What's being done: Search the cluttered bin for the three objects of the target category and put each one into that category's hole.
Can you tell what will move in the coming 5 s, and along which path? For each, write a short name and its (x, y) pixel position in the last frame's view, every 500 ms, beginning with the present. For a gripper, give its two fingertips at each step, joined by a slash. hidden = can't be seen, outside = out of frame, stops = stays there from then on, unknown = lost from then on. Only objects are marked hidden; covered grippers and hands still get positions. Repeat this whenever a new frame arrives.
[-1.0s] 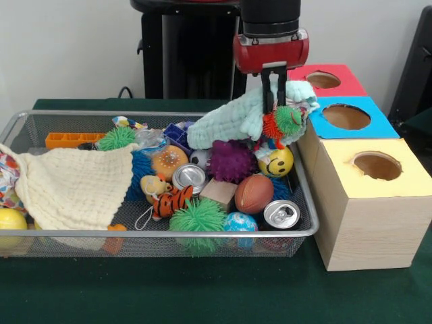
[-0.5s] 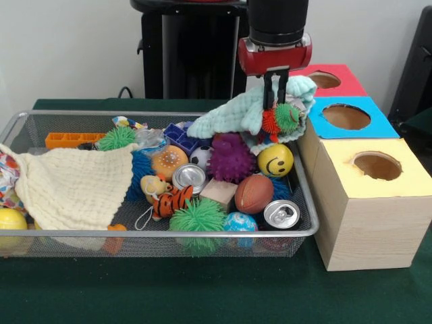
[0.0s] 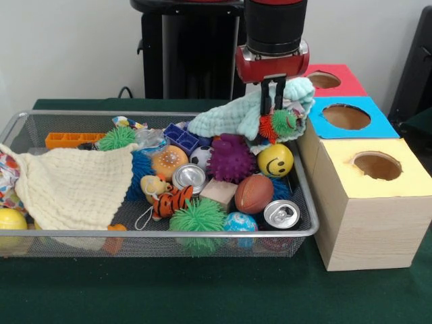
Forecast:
mint green cloth: (261, 112) (259, 113) (259, 113) (260, 112) (259, 113) (259, 113) (257, 114) (253, 119) (249, 122) (246, 122) (260, 106)
multicolored spiky caterpillar toy: (275, 126) (268, 128) (266, 129) (267, 125) (265, 126) (264, 126) (258, 130) (244, 143) (236, 148) (233, 141) (269, 113)
purple spiky rubber toy: (230, 159) (230, 159) (230, 160) (230, 159) (230, 159) (230, 159) (230, 161) (228, 165) (225, 168) (224, 167) (226, 164)
gripper: (272, 116)/(272, 116) (265, 118)/(265, 118) (262, 120)/(262, 120) (264, 114)/(264, 114) (261, 116)/(261, 116) (260, 115)/(260, 115) (256, 117)/(256, 117) (238, 135)/(238, 135) (233, 144)/(233, 144) (224, 135)/(224, 135) (257, 101)/(257, 101)

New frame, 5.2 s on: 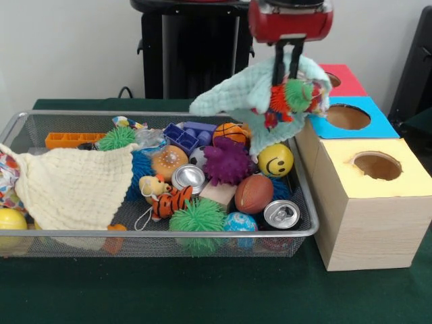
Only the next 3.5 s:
mint green cloth: (267, 97) (289, 92) (288, 114) (289, 177) (295, 211) (310, 212) (309, 216) (299, 225)
multicolored spiky caterpillar toy: (287, 101) (314, 94) (315, 123) (326, 177) (346, 197) (369, 192) (355, 208) (328, 229)
gripper: (283, 86)/(283, 86) (313, 75)/(313, 75) (302, 101)/(302, 101) (323, 165)/(323, 165) (333, 178)/(333, 178) (362, 172)/(362, 172) (365, 176)/(365, 176) (314, 216)/(314, 216)

